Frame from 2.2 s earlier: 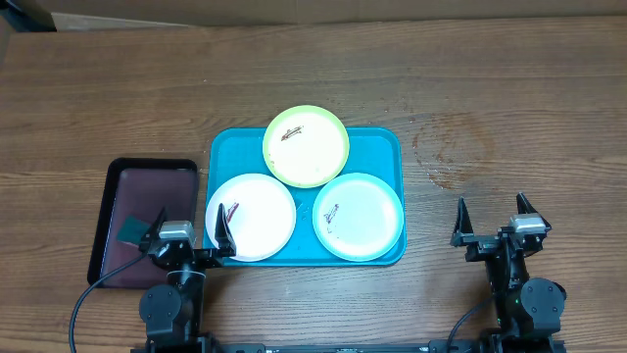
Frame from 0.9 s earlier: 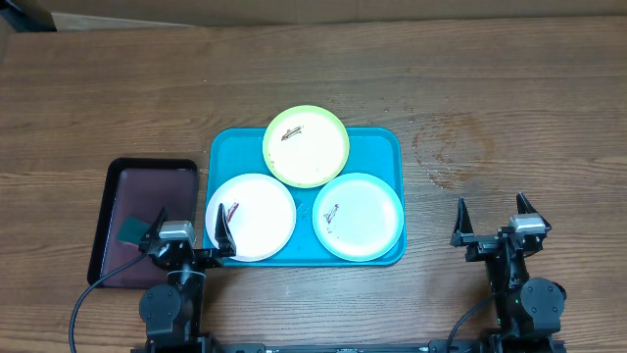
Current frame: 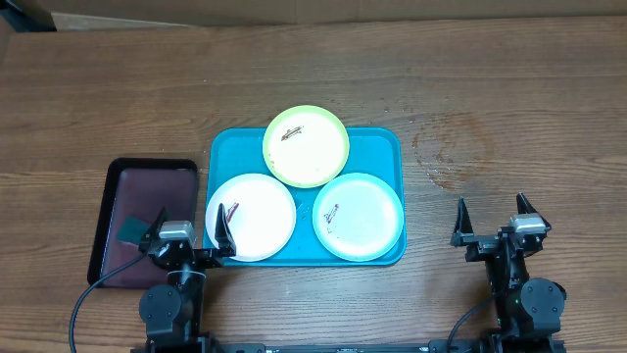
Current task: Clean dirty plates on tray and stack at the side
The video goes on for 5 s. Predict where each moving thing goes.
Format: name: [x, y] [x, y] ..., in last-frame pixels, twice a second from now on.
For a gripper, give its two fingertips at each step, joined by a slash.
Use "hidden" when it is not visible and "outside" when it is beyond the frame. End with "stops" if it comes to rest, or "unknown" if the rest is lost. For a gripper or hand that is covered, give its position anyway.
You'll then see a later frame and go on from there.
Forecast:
green and pink sponge: [138, 233] [138, 233] [142, 235] [146, 237] [150, 239] [150, 239] [150, 239] [150, 239] [150, 239] [147, 243] [145, 236]
robot's left gripper: [168, 209]/[220, 206] [167, 208]/[220, 205] [203, 196]/[231, 227] [126, 214]/[183, 192] [103, 245]/[140, 194] [113, 253]/[140, 204] [125, 264]/[150, 218] [132, 255]/[156, 213] [144, 258]/[161, 227] [141, 255]/[157, 226] [126, 241]/[140, 218]

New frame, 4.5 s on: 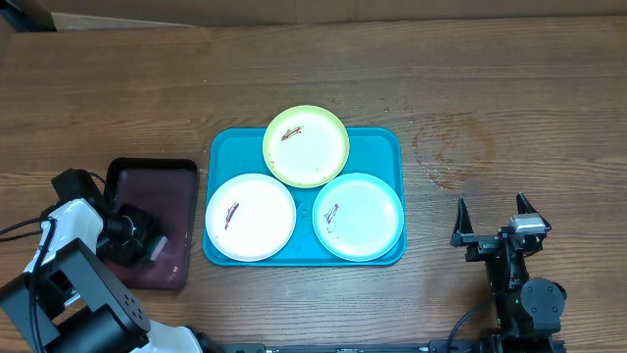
green and pink sponge: [147, 243] [145, 236] [144, 229] [144, 225] [146, 224] [147, 225] [150, 226] [150, 227] stops
robot's left gripper: [141, 255]/[157, 226] [126, 241]/[140, 218] [131, 243]/[152, 206] [153, 241]/[167, 210] [137, 250]/[156, 208] [152, 239]/[156, 215] [155, 241]/[160, 213] [133, 253]/[144, 210] [132, 239]/[135, 227] [153, 253]/[161, 215] [159, 240]/[162, 220]

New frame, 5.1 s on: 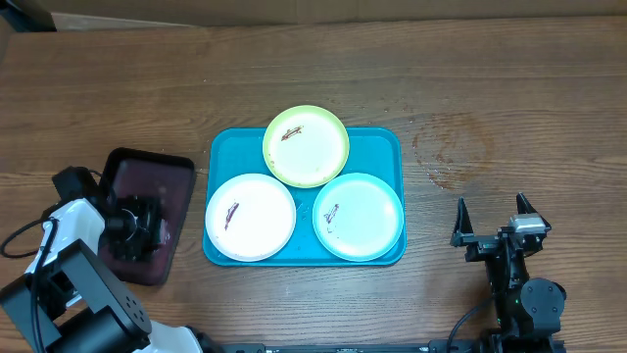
robot's left gripper: [154, 250]/[160, 210] [133, 246]/[138, 221] [143, 258]/[152, 214] [161, 228]/[161, 227] [140, 252]/[148, 209] [143, 246]/[150, 213] [150, 227]/[151, 226] [138, 214]/[138, 213] [89, 178]/[90, 177] [131, 230]/[131, 229] [90, 178]/[91, 178]

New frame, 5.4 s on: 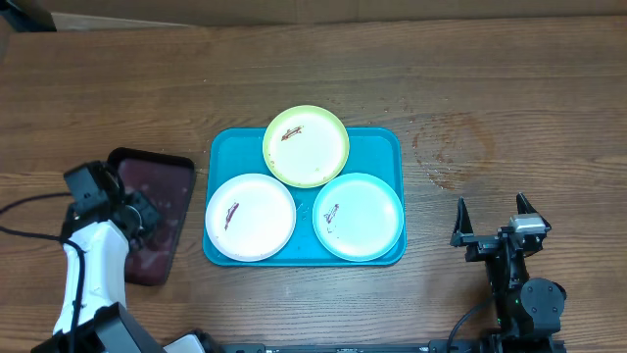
green and pink sponge: hidden hidden hidden hidden [86, 133] [151, 162] [217, 190] [260, 207] [265, 213] stops
robot's left gripper: [138, 218]/[138, 218] [115, 181]/[116, 180] [99, 174]/[99, 173] [129, 223]/[129, 223] [116, 154]/[116, 153] [225, 198]/[226, 198] [267, 202]/[267, 202] [258, 209]/[270, 205] [247, 213]/[270, 206] [202, 168]/[228, 156] [143, 205]/[190, 174]
robot's right gripper: [460, 200]/[516, 195] [460, 200]/[516, 195] [460, 200]/[516, 195] [460, 200]/[516, 195] [460, 200]/[516, 195] [460, 200]/[516, 195] [460, 200]/[515, 195] [460, 200]/[515, 195] [460, 200]/[515, 195] [460, 200]/[515, 195] [424, 230]/[459, 196]

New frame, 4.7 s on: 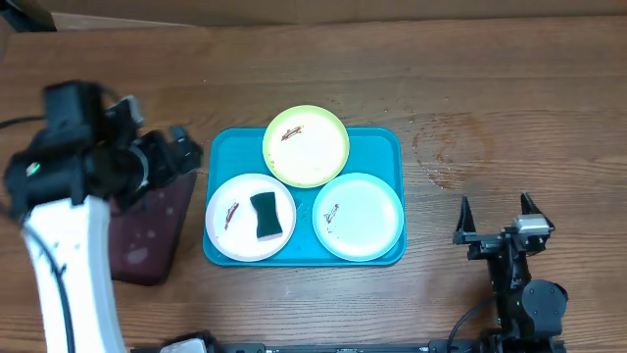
robot's left gripper: [153, 181]/[199, 153] [149, 218]/[195, 187] [151, 224]/[196, 191] [158, 223]/[202, 190] [163, 221]/[205, 188] [163, 222]/[205, 188] [163, 220]/[205, 187] [163, 220]/[205, 187] [190, 216]/[229, 191] [212, 217]/[245, 196] [242, 221]/[274, 206]
robot's right gripper: [463, 197]/[520, 193] [429, 272]/[455, 214] [422, 232]/[451, 196] [395, 184]/[410, 173] [311, 192]/[343, 188] [281, 197]/[304, 193] [288, 202]/[302, 200] [290, 208]/[300, 206] [294, 208]/[297, 208] stops

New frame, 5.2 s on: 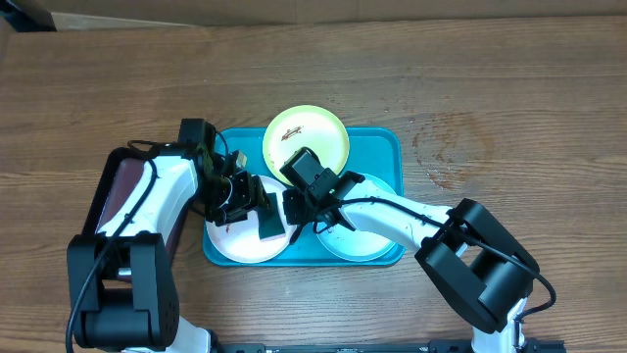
green and pink sponge: [269, 217] [269, 217] [269, 217] [269, 215] [267, 215] [241, 220] [225, 207] [242, 200] [242, 220] [207, 229] [187, 178]
robot's left gripper: [248, 216]/[271, 206] [252, 217]/[277, 206] [254, 217]/[276, 207] [259, 222]/[273, 215] [262, 217]/[270, 214] [242, 222]/[243, 222] [202, 216]/[202, 216] [259, 189]/[259, 189] [238, 223]/[238, 223] [193, 232]/[193, 232] [149, 171]/[149, 171]
robot's right gripper: [294, 210]/[294, 210] [294, 210]/[294, 210] [294, 210]/[294, 210] [294, 210]/[294, 210] [294, 209]/[294, 209] [293, 210]/[293, 210] [293, 210]/[293, 210] [296, 207]/[297, 207] [298, 208]/[298, 208] [291, 208]/[291, 208] [298, 196]/[298, 196]

